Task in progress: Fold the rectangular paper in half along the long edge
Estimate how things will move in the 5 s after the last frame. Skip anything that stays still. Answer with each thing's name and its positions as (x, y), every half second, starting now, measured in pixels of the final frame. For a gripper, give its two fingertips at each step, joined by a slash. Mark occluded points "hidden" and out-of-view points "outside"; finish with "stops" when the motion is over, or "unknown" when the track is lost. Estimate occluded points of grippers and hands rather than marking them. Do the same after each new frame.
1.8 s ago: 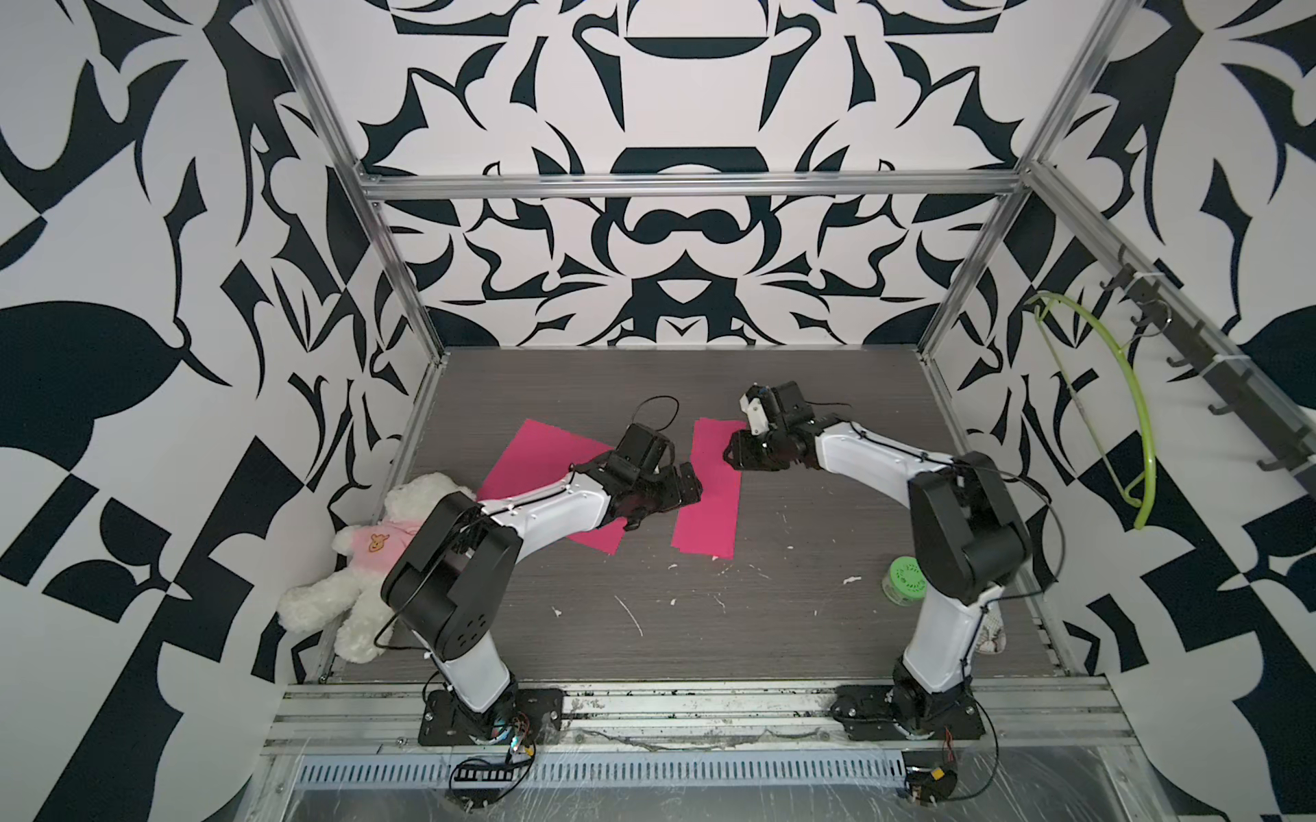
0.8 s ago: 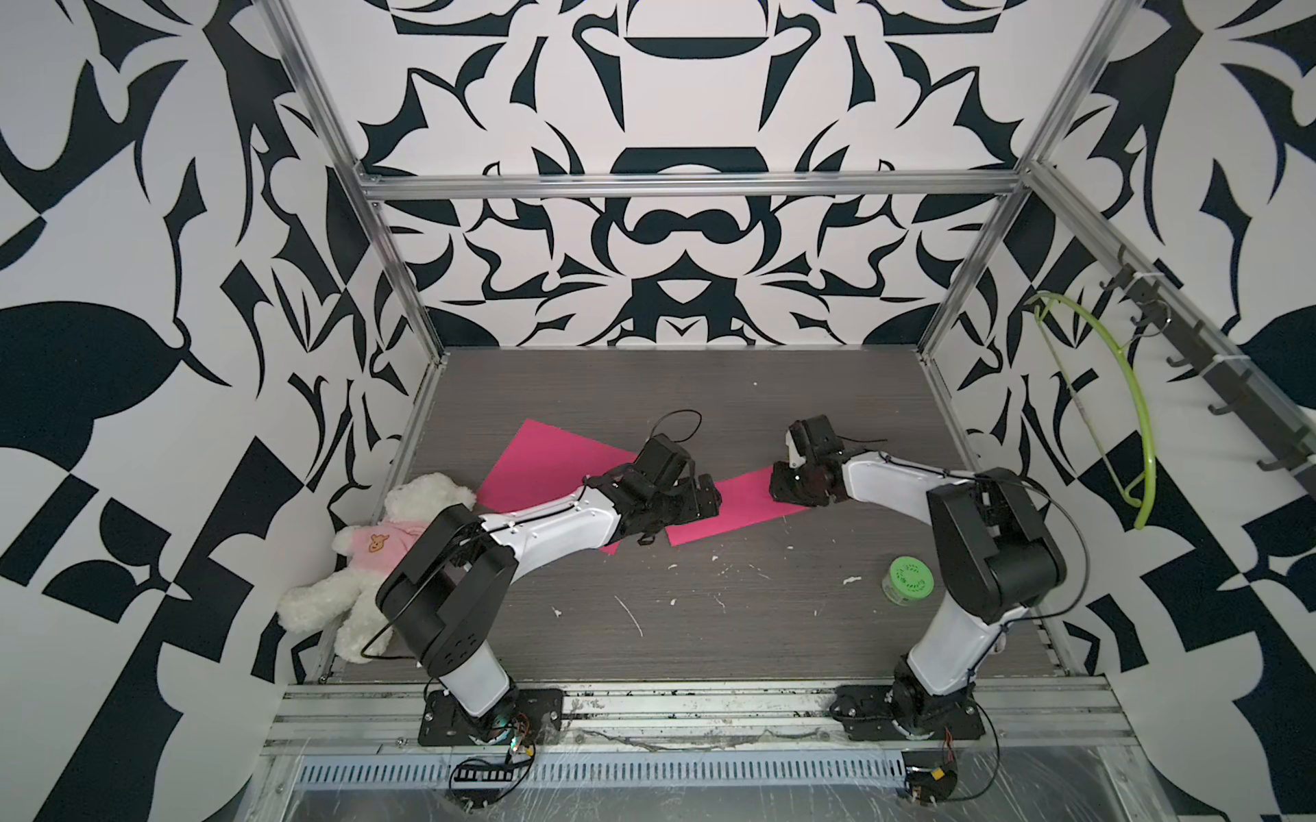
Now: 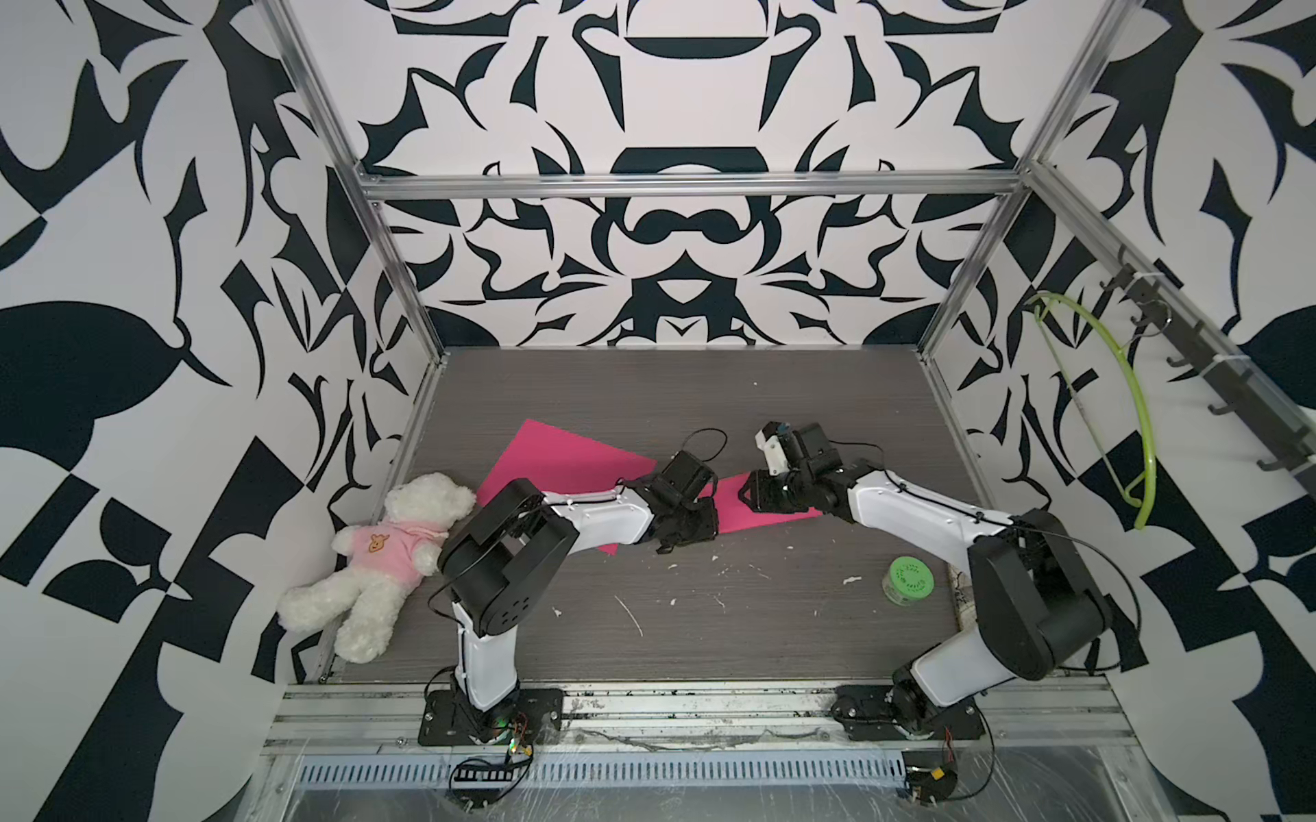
robot's left gripper: (707, 533)/(719, 531) (706, 532)/(714, 530) (706, 532)/(712, 530) (704, 530)/(710, 528) (702, 529)/(709, 527) (702, 529)/(708, 527) (702, 529)/(713, 525) (706, 526)/(729, 520) (711, 526)/(717, 524) (677, 534)/(682, 532) (652, 543)/(661, 539)
robot's right gripper: (738, 496)/(751, 496) (717, 528)/(717, 528) (731, 524)/(731, 524) (786, 524)/(786, 524) (826, 517)/(826, 517) (787, 490)/(789, 490) (745, 502)/(785, 501) stops

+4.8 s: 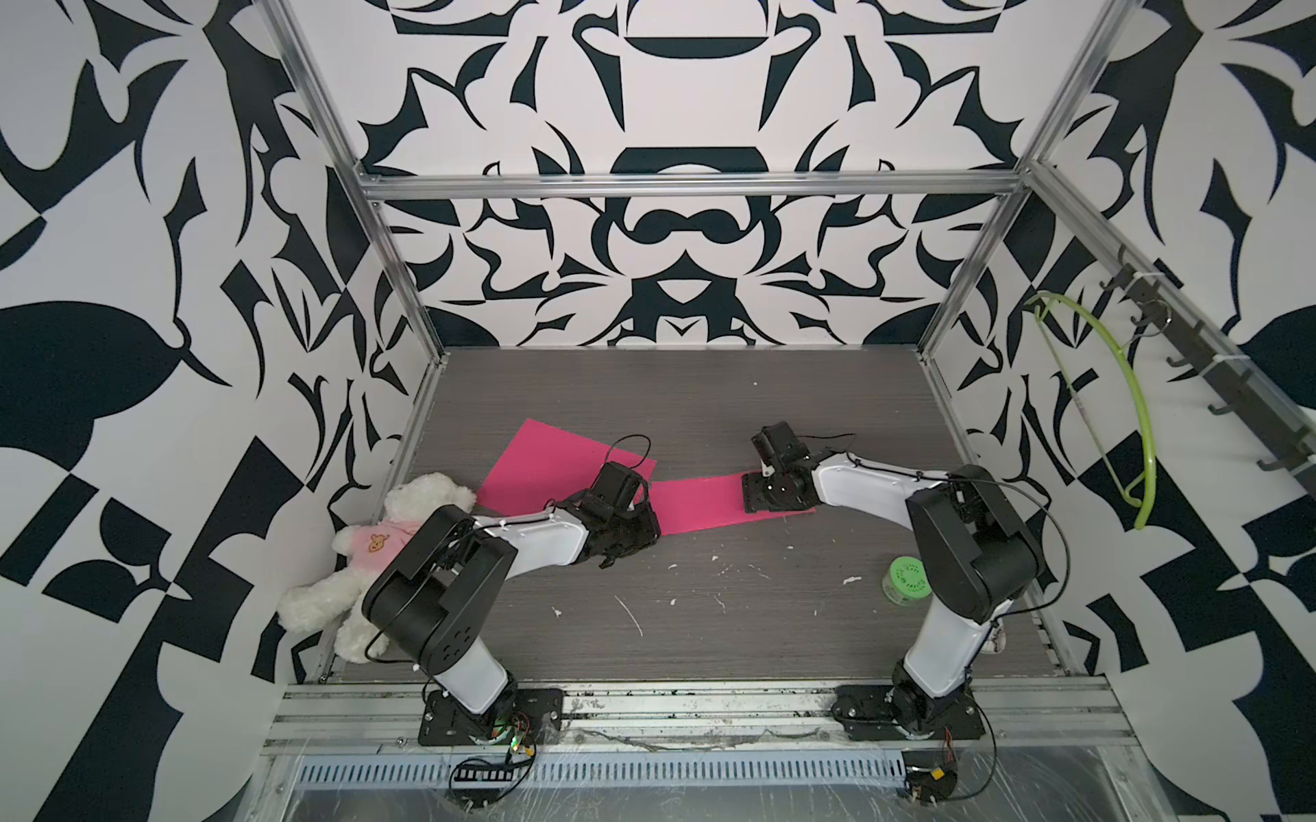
folded pink paper strip: (736, 499) (736, 499) (730, 506) (726, 452) (722, 429) (732, 424) (746, 437) (751, 453) (751, 456) (752, 465) (755, 483)
robot's left gripper: (656, 538)/(662, 536) (660, 559)/(693, 550) (670, 545)/(690, 539) (683, 489)/(696, 484) (680, 461)/(696, 454) (683, 430)/(708, 417) (679, 446)/(706, 431) (674, 461)/(704, 445) (641, 474)/(675, 457) (623, 490)/(658, 473) (646, 480)/(681, 464)
robot's right gripper: (746, 498)/(778, 497) (744, 479)/(784, 478) (748, 529)/(779, 529) (737, 470)/(764, 473) (731, 450)/(755, 455) (731, 417)/(751, 423) (737, 423)/(758, 430) (730, 455)/(761, 459) (716, 459)/(745, 452) (743, 450)/(769, 449) (730, 475)/(747, 479)

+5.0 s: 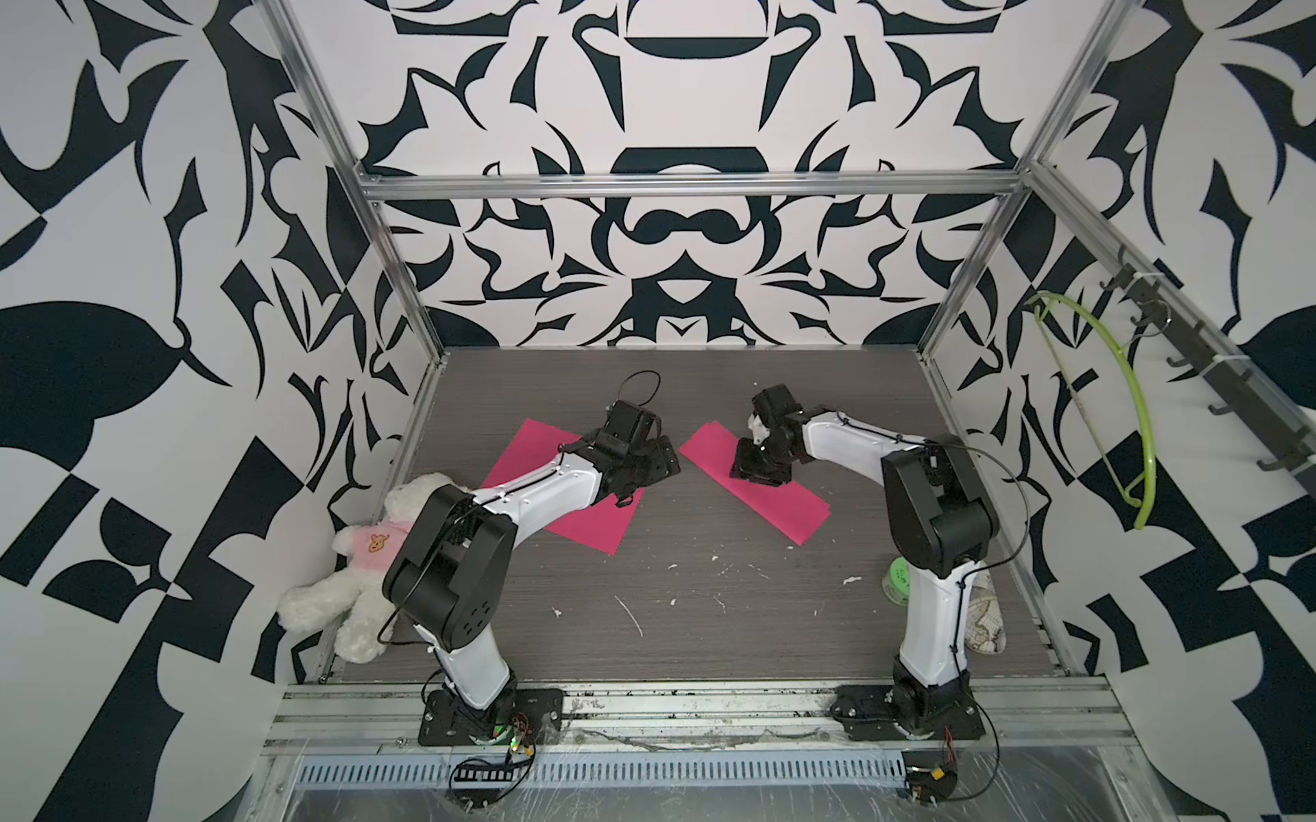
folded pink paper strip: (755, 483) (734, 503) (734, 503) (736, 501) (734, 499) (733, 494) (723, 482) (670, 438) (593, 425) (549, 429) (529, 432)
robot's left gripper: (646, 480)/(681, 464) (703, 479)/(714, 475) (697, 500)/(705, 497) (696, 498)/(704, 495) (694, 497)/(702, 494) (691, 496)/(699, 492) (688, 465)/(697, 461) (635, 427)/(643, 422) (534, 422)/(541, 414) (500, 438)/(516, 414) (502, 435)/(533, 399)
robot's right gripper: (730, 475)/(747, 479) (712, 496)/(717, 497) (708, 499)/(715, 501) (714, 514)/(716, 514) (754, 532)/(754, 532) (795, 552)/(795, 552) (782, 525)/(787, 526) (763, 526)/(769, 527) (737, 521)/(743, 521) (691, 519)/(701, 517) (611, 502)/(624, 499)

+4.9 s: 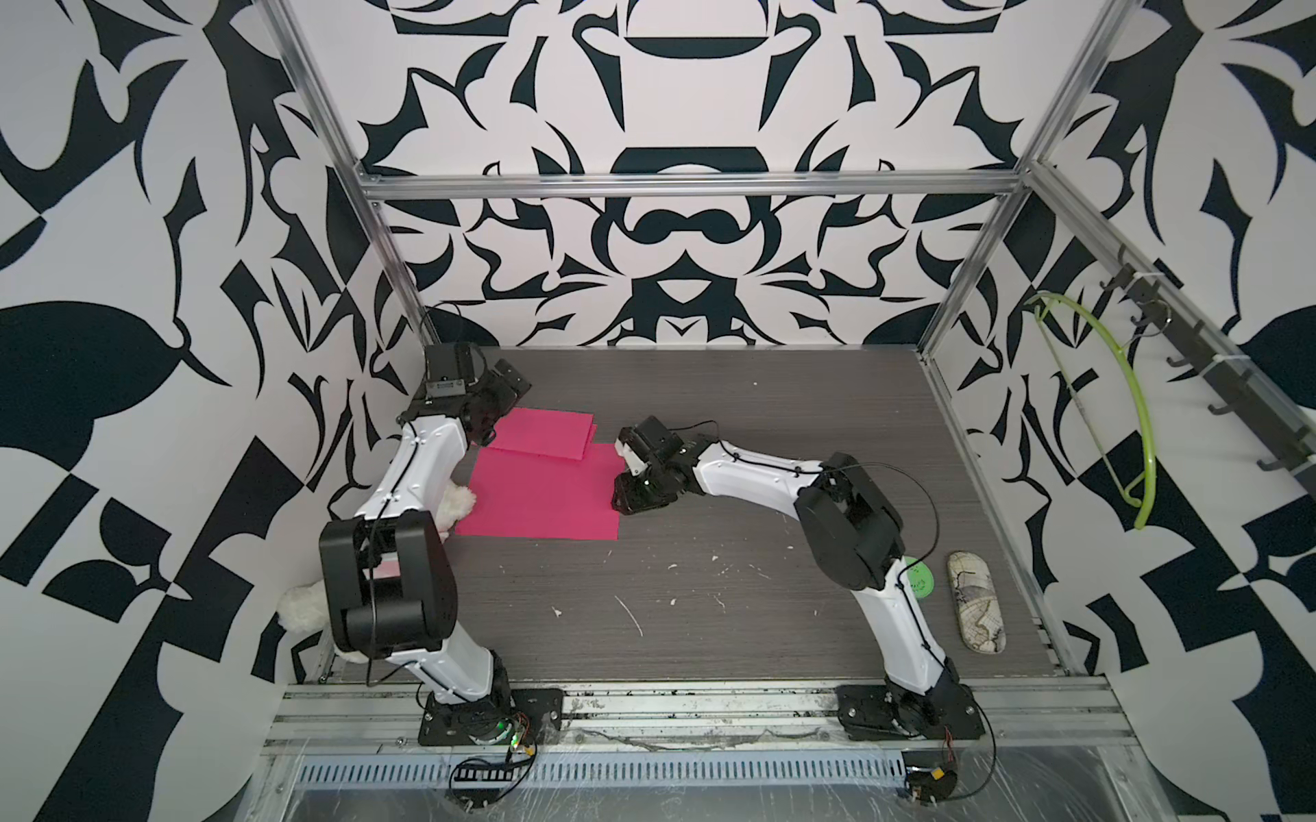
folded pink paper strip: (529, 432) (529, 432) (529, 433) (532, 436) (526, 445) (517, 455) (518, 462) (524, 475) stops
flat pink paper sheet: (543, 489) (555, 493) (600, 504) (648, 511) (664, 514) stops
robot's left gripper: (500, 423)/(531, 387) (510, 467)/(542, 432) (525, 449)/(557, 420) (527, 448)/(555, 426) (524, 461)/(558, 430) (516, 485)/(545, 447) (525, 479)/(550, 451) (532, 497)/(562, 466) (521, 513)/(552, 475) (532, 515)/(548, 487) (540, 500)/(551, 481)
robot's right gripper: (615, 504)/(632, 501) (613, 496)/(615, 496) (687, 516)/(688, 516) (758, 518)/(759, 518) (726, 497)/(736, 497) (612, 492)/(638, 485) (568, 491)/(592, 484) (566, 488)/(570, 487) (575, 492)/(575, 492) stops

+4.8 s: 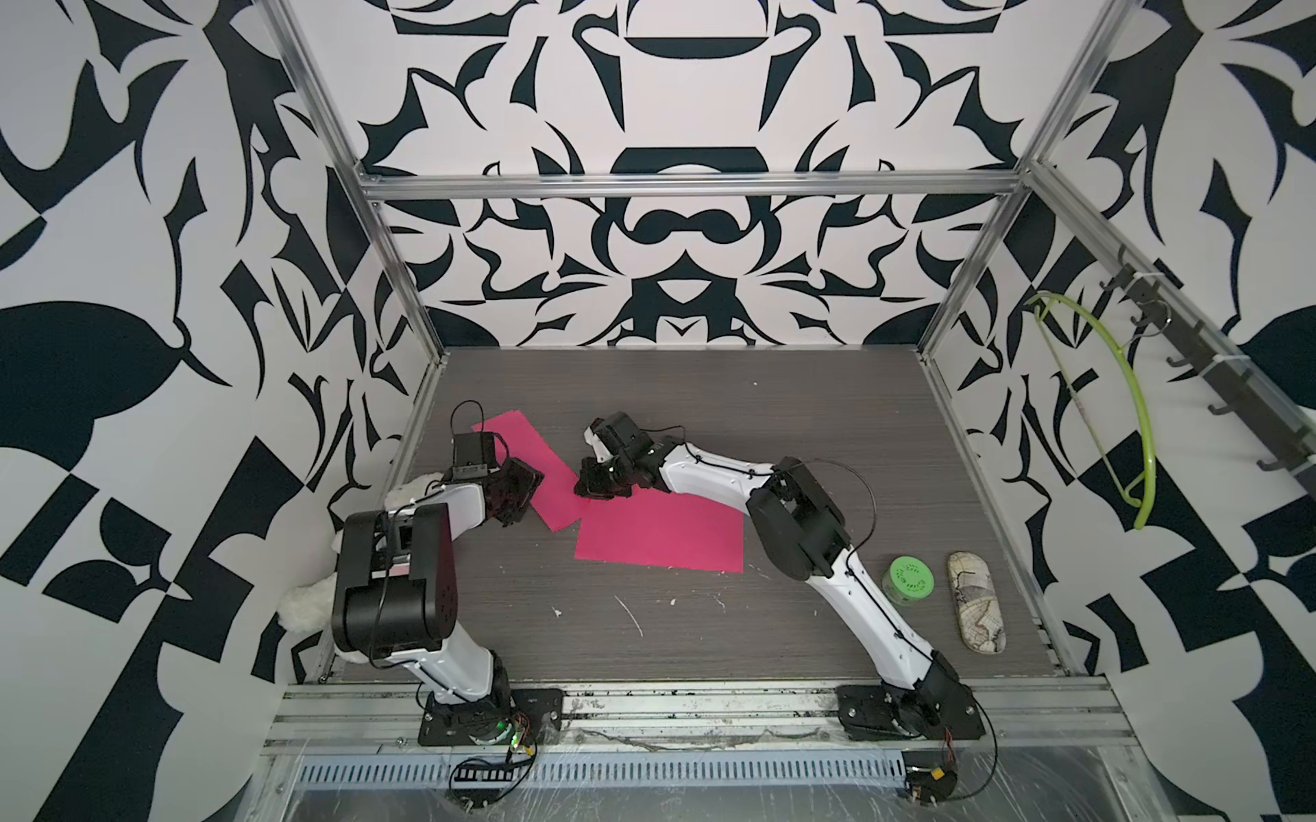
robot's left gripper: (538, 503)/(550, 482) (542, 502)/(550, 489) (535, 488)/(539, 484) (498, 442)/(503, 441) (526, 466)/(532, 469) (543, 466)/(587, 468) (553, 462)/(596, 443) (608, 514)/(642, 500) (620, 522)/(649, 510) (636, 489)/(668, 479) (657, 455)/(698, 447)
robot's right gripper: (577, 491)/(577, 491) (579, 491)/(579, 491) (573, 489)/(596, 492) (594, 481)/(626, 481) (610, 485)/(643, 483) (627, 484)/(660, 480) (665, 489)/(687, 487) (696, 506)/(713, 505) (715, 474)/(738, 476) (736, 496)/(753, 498) (750, 528)/(773, 531)

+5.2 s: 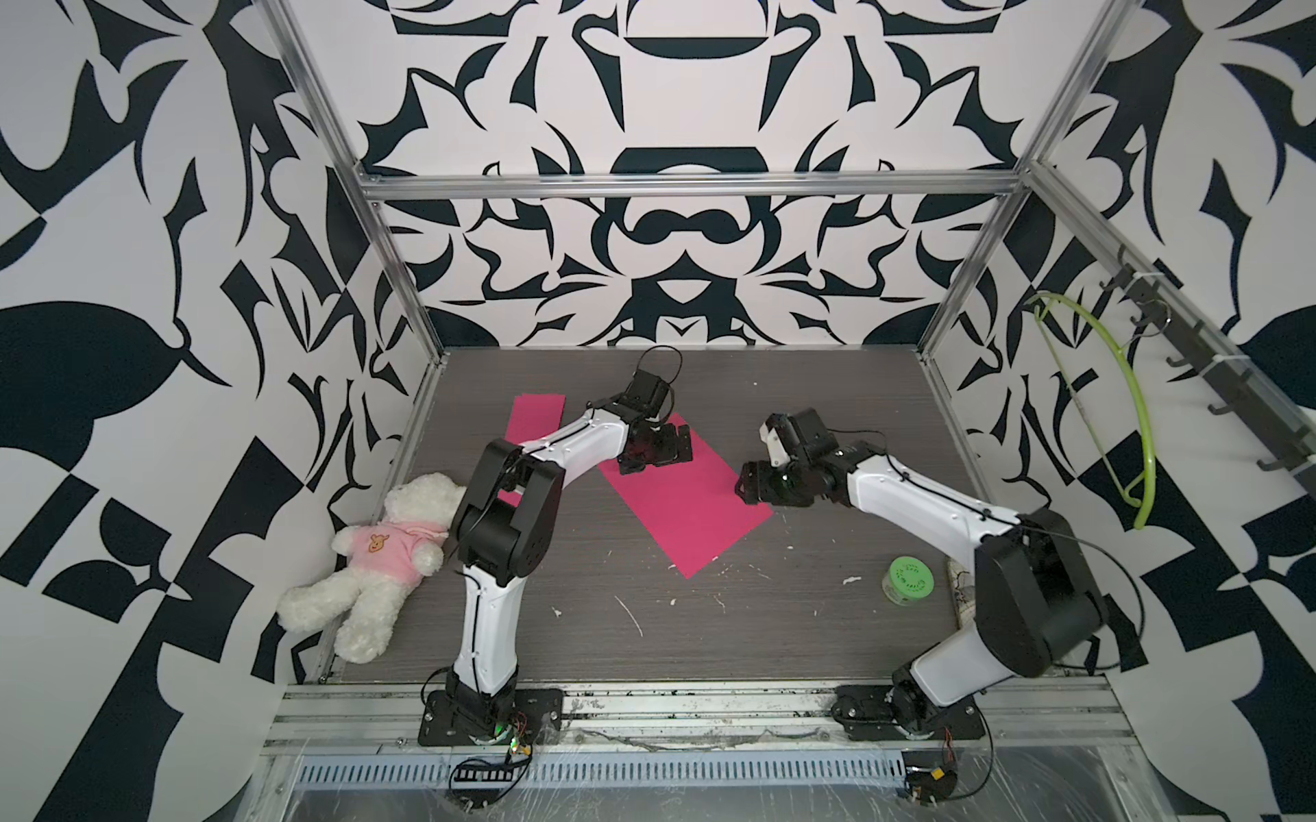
flat pink paper sheet: (685, 493) (685, 493) (700, 514) (710, 529) (711, 536) (713, 544) stops
robot's left gripper: (651, 467)/(693, 458) (623, 496)/(669, 483) (619, 504)/(665, 490) (624, 514)/(669, 499) (623, 518)/(667, 501) (619, 525)/(664, 507) (671, 523)/(707, 514) (693, 529)/(703, 526) (694, 528)/(704, 525) stops
robot's right gripper: (735, 490)/(767, 492) (685, 460)/(709, 463) (697, 474)/(719, 477) (728, 513)/(747, 518) (702, 462)/(730, 467) (693, 470)/(710, 472) (708, 480)/(727, 484) (741, 456)/(765, 464) (739, 465)/(759, 473) (742, 489)/(763, 498) (742, 507)/(762, 519)

